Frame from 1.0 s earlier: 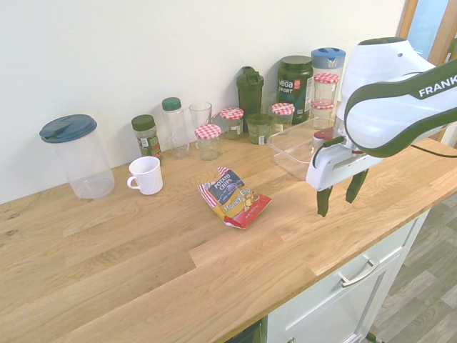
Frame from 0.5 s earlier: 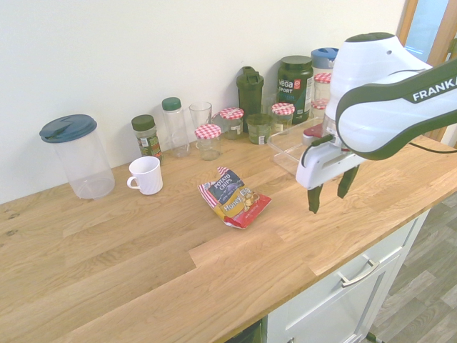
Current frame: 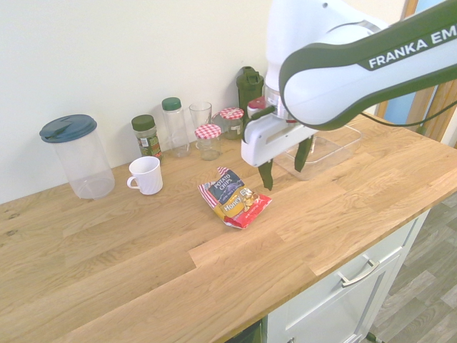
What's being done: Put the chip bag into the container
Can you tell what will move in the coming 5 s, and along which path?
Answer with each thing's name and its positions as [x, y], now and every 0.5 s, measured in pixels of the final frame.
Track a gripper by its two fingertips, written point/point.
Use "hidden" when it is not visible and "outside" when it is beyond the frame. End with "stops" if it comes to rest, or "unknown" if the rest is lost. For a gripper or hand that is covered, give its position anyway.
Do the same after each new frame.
potato chip bag: [234, 199] [234, 199] [234, 199] [234, 199] [234, 199] [234, 198] [234, 198] [234, 189] [234, 177] [277, 138] [329, 121]
robot gripper: [269, 189]/[298, 171] [226, 181]/[257, 164] [212, 190]/[240, 171] [207, 193]/[235, 176] [211, 195]/[237, 178] [215, 196]/[237, 180] [221, 195]/[236, 182] [224, 184]/[233, 175] [225, 169]/[230, 166] [268, 127]/[273, 125] [320, 111]/[324, 109]

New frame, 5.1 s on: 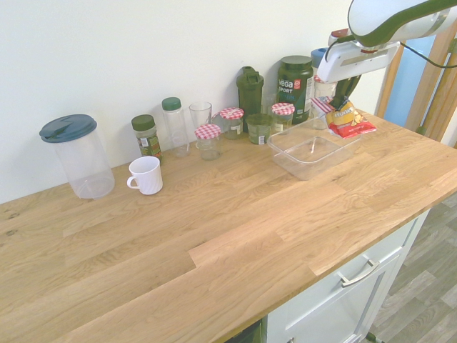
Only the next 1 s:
potato chip bag: [343, 118] [334, 127] [325, 135]
robot gripper: [333, 109]/[338, 107] [325, 119]/[329, 117] [316, 129]/[320, 127]

